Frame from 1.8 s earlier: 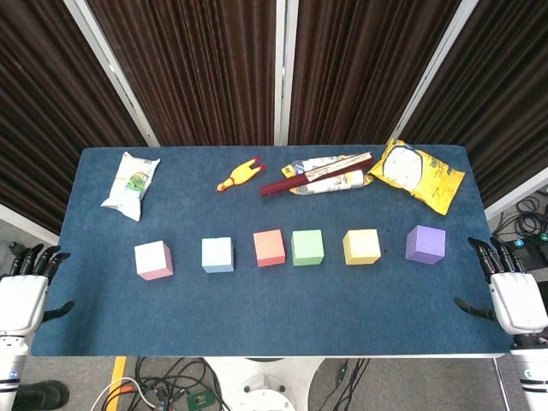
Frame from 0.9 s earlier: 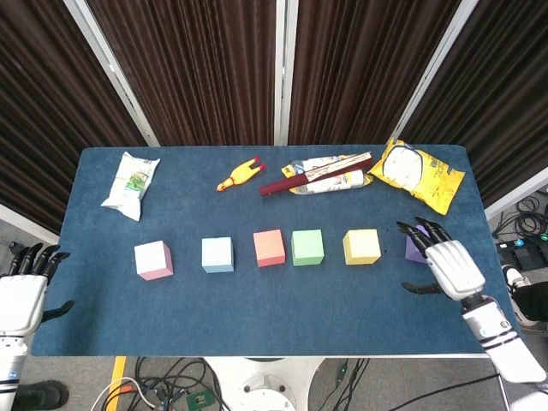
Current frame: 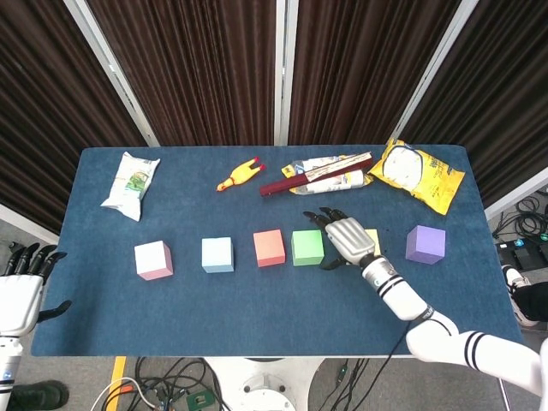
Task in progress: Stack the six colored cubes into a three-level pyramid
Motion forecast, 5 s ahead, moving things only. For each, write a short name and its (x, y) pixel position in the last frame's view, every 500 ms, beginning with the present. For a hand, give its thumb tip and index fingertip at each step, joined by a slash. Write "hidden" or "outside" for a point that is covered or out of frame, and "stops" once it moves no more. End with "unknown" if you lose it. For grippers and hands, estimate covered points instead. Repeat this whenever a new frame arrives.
green cube: (307, 247) (305, 244) (299, 246) (295, 249) (294, 253) stops
left robot hand: (71, 302)/(67, 253) (70, 302)/(66, 254) (69, 303)/(65, 254) (68, 303)/(64, 255) (70, 303)/(66, 255) (69, 304)/(65, 255) (69, 304)/(65, 256) (69, 304)/(65, 256) (96, 292)/(100, 244) (142, 281)/(155, 233) (194, 275)/(216, 229)
right robot hand: (320, 266)/(303, 212) (309, 259)/(296, 212) (300, 259)/(287, 214) (296, 262)/(282, 217) (295, 266)/(283, 222) (291, 265)/(279, 221) (289, 265)/(278, 221) (289, 265)/(277, 216) (318, 263)/(305, 208) (357, 255)/(351, 194) (390, 247)/(398, 181)

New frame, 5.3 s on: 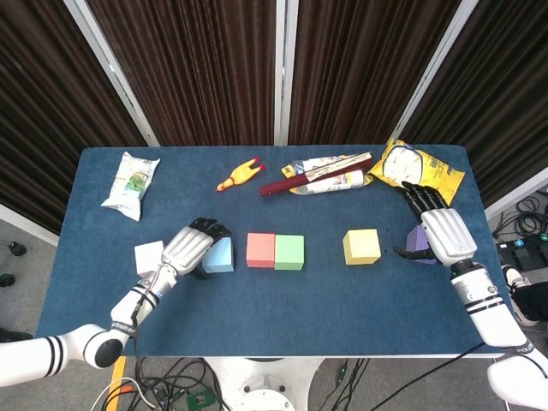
light blue cube: (218, 255) (218, 255) (219, 251) (224, 247) (228, 247) (230, 247) stops
left robot hand: (206, 277)/(230, 233) (207, 273)/(227, 231) (211, 267)/(226, 230) (217, 261)/(233, 226) (220, 261)/(237, 227) (223, 262)/(239, 227) (225, 263)/(242, 228) (225, 263)/(243, 228) (226, 264)/(243, 229) (227, 265)/(246, 228) (225, 266)/(247, 221)
right robot hand: (393, 248)/(402, 182) (392, 250)/(394, 190) (392, 252)/(394, 192) (395, 252)/(397, 192) (396, 251)/(399, 191) (396, 251)/(399, 191) (398, 252)/(401, 192) stops

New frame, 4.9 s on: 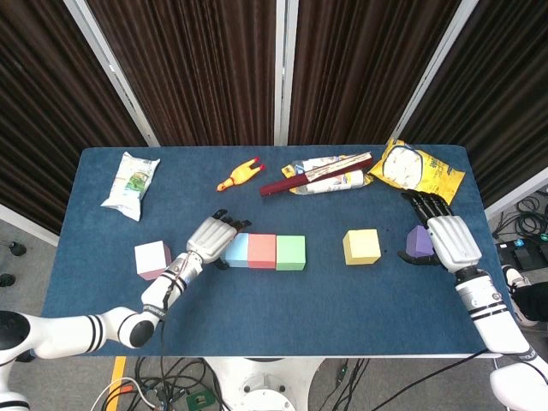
yellow cube: (361, 247) (361, 247) (361, 247) (361, 247) (352, 245) (328, 241) (299, 240) (286, 241) (279, 242) stops
left robot hand: (229, 266)/(251, 223) (208, 263)/(232, 209) (159, 256)/(164, 197) (154, 265)/(158, 205) stops
right robot hand: (397, 253)/(402, 193) (396, 263)/(397, 205) (385, 268)/(380, 214) (370, 265)/(360, 213) (356, 258)/(347, 209) (333, 255)/(322, 205) (302, 254)/(291, 205) (287, 255)/(278, 206) (280, 257)/(272, 208) stops

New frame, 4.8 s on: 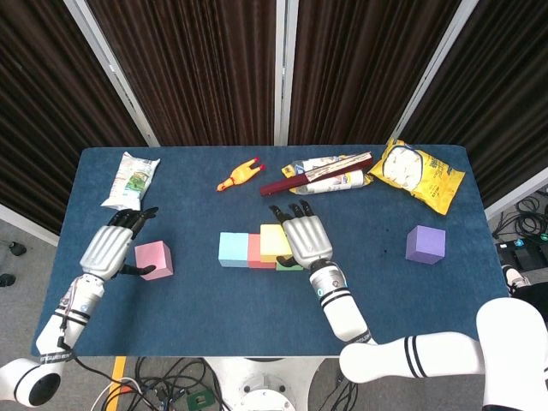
pink cube: (153, 260) (153, 260) (153, 260) (153, 260) (153, 260) (157, 257) (183, 245) (216, 239) (231, 240) (236, 241) (239, 241)
left robot hand: (156, 266)/(158, 208) (156, 267)/(158, 208) (157, 267)/(161, 208) (163, 276)/(171, 219) (158, 280)/(166, 225) (158, 272)/(158, 232) (182, 260)/(184, 222) (214, 254)/(219, 215) (229, 256)/(237, 218) (234, 256)/(243, 219) (237, 257)/(246, 219)
right robot hand: (277, 258)/(270, 206) (276, 258)/(270, 204) (279, 259)/(269, 206) (330, 237)/(332, 179) (369, 237)/(375, 179) (374, 239)/(385, 184) (381, 237)/(391, 180) (389, 236)/(399, 178) (394, 238)/(405, 179) stops

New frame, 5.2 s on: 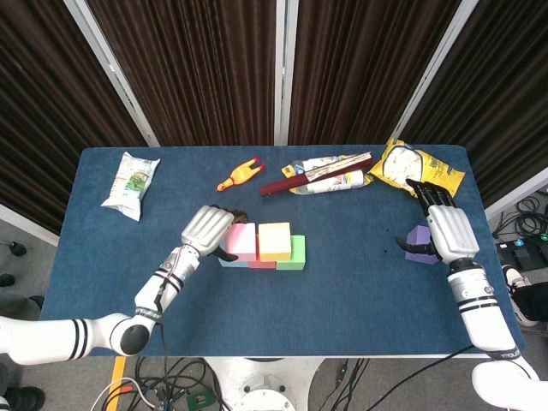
purple cube: (426, 245) (426, 245) (426, 245) (426, 245) (426, 245) (426, 245) (426, 245) (425, 244) (406, 233) (325, 223) (286, 225)
left robot hand: (238, 258)/(247, 220) (239, 256)/(248, 219) (241, 257)/(251, 219) (241, 258)/(252, 219) (239, 259)/(257, 210) (201, 256)/(214, 200) (146, 250)/(146, 193) (147, 253)/(146, 195) (146, 253)/(147, 195) (149, 257)/(151, 199) (146, 257)/(148, 200)
right robot hand: (396, 238)/(407, 180) (396, 238)/(408, 180) (397, 239)/(409, 181) (398, 239)/(411, 181) (399, 239)/(412, 181) (421, 254)/(434, 199) (438, 265)/(453, 212) (426, 256)/(437, 209) (408, 245)/(409, 208) (331, 236)/(319, 193) (291, 237)/(277, 195)

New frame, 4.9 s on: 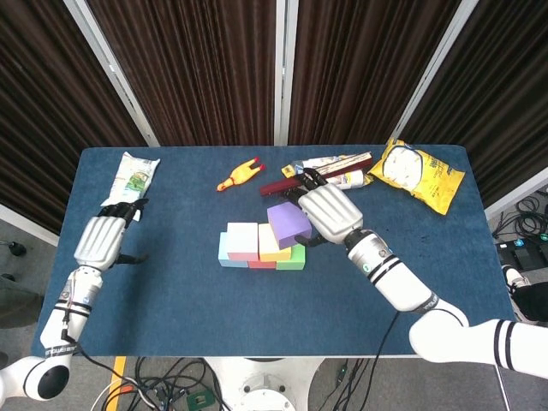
purple cube: (289, 225) (271, 225) (262, 227) (254, 228) (256, 228) (257, 228) (257, 228) (257, 228) (256, 228) (257, 228) (260, 230)
right robot hand: (295, 237)/(281, 194) (275, 238)/(261, 197) (264, 240)/(252, 197) (258, 241)/(244, 194) (258, 244)/(242, 187) (268, 248)/(247, 186) (283, 247)/(259, 187) (278, 250)/(260, 196) (269, 248)/(259, 203) (269, 247)/(261, 203) (270, 250)/(264, 205)

